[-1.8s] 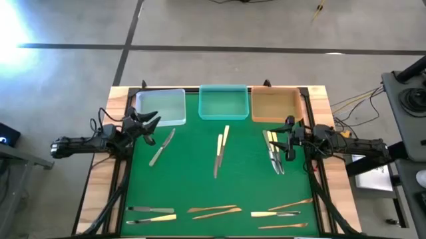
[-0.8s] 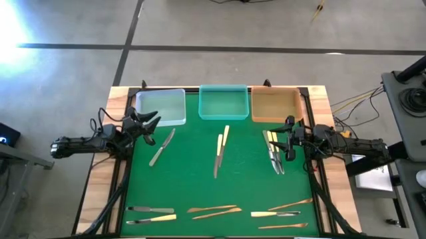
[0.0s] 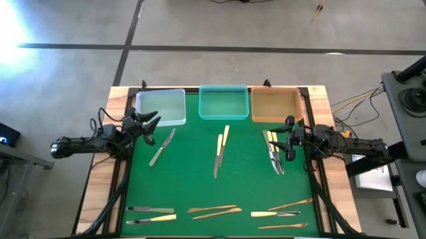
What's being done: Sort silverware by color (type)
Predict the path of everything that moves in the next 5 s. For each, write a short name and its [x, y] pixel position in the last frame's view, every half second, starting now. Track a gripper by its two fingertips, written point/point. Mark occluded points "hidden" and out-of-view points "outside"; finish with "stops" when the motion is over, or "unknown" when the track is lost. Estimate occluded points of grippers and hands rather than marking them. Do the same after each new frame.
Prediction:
robot's left gripper: [159, 112]/[161, 117] [159, 112]/[161, 117] [159, 112]/[161, 117] [149, 103]/[151, 105] [153, 100]/[156, 102] [157, 116]/[160, 117] [145, 149]/[149, 151] [147, 158]/[151, 160] [152, 161]/[156, 164] stops

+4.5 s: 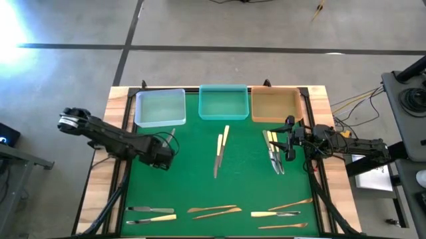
grey-handled knife: [164, 147] [167, 147] [169, 147] [172, 144] [178, 130] [168, 105] [162, 110] stops
robot's left gripper: [151, 162]/[155, 164] [149, 163]/[154, 165] [150, 164]/[152, 164] [163, 164]/[165, 165] [173, 148]/[175, 149] [155, 117]/[157, 118] [138, 116]/[139, 118] [136, 110]/[141, 117] [179, 118]/[185, 123] [210, 132]/[215, 137] [218, 135]/[222, 141]

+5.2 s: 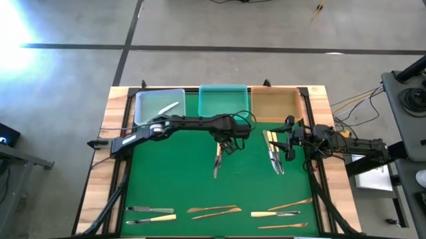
yellow-handled knife: [218, 156] [218, 155] [215, 155] [213, 154] [219, 144] [231, 105] [220, 94] [221, 105] stops
robot's left gripper: [217, 136]/[221, 141] [220, 138]/[225, 142] [218, 142]/[221, 143] [218, 140]/[220, 141] [225, 127]/[227, 128] [239, 87]/[241, 88] [231, 82]/[232, 84] [231, 93]/[233, 97] [240, 109]/[243, 111] [235, 124]/[238, 127] [231, 130]/[235, 132]

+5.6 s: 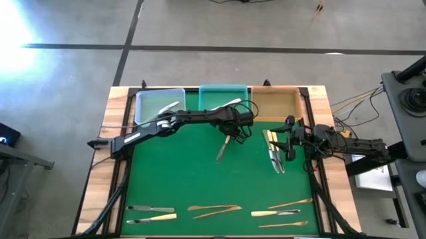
yellow-handled knife: [225, 143] [226, 143] [239, 110] [244, 91] [230, 100] [227, 104] [227, 106] stops
robot's left gripper: [227, 133]/[231, 135] [230, 135]/[232, 136] [247, 99]/[248, 101] [251, 83]/[252, 85] [234, 97]/[235, 99] [234, 95]/[236, 97] [234, 95]/[235, 97] [229, 104]/[232, 109] [240, 139]/[240, 145] [233, 165]/[234, 171] [222, 201]/[224, 208]

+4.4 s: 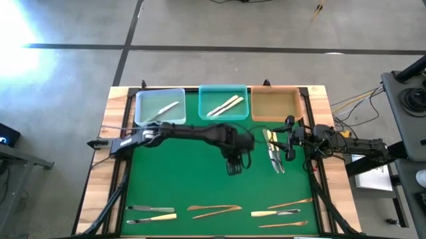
wooden knife: [211, 207] [211, 207] [211, 207] [211, 207] [212, 206] [215, 200] [220, 192] [225, 184] [233, 163] [239, 145] [256, 121]
robot's left gripper: [234, 158]/[235, 164] [224, 197]/[226, 204] [213, 208]/[213, 215] [214, 206]/[213, 213] [218, 199]/[217, 206] [215, 201]/[215, 203] [223, 193]/[223, 193] [231, 180]/[231, 180] [240, 159]/[240, 159] [243, 141]/[243, 141] [261, 117]/[261, 117]
robot's right gripper: [269, 142]/[269, 132] [269, 142]/[269, 132] [269, 142]/[269, 132] [269, 142]/[269, 132] [269, 142]/[269, 132] [269, 142]/[269, 132] [269, 142]/[269, 132] [268, 142]/[269, 131] [269, 147]/[269, 136] [277, 128]/[275, 122] [278, 121]/[274, 120]

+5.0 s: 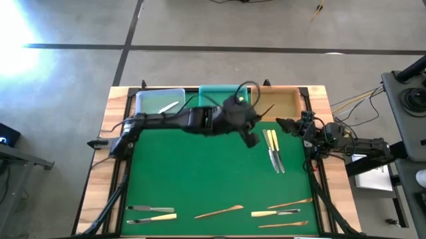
wooden knife: [256, 121] [263, 112] [264, 100] [265, 99] [265, 100] [267, 98] [270, 98] [274, 101] [277, 104] [278, 108] [278, 110]
robot's left gripper: [261, 117]/[261, 117] [268, 106]/[268, 106] [267, 97]/[267, 97] [267, 96]/[267, 96] [267, 98]/[267, 98] [267, 97]/[267, 97] [266, 95]/[267, 99] [261, 97]/[263, 102] [257, 96]/[259, 100] stops
robot's right gripper: [278, 121]/[274, 120] [268, 122]/[267, 119] [258, 114]/[261, 110] [254, 110]/[258, 106] [251, 108]/[255, 104] [256, 104]/[256, 104] [262, 101]/[262, 101] [280, 98]/[280, 98] [279, 105]/[280, 105] [279, 111]/[280, 111] [278, 115]/[279, 115]

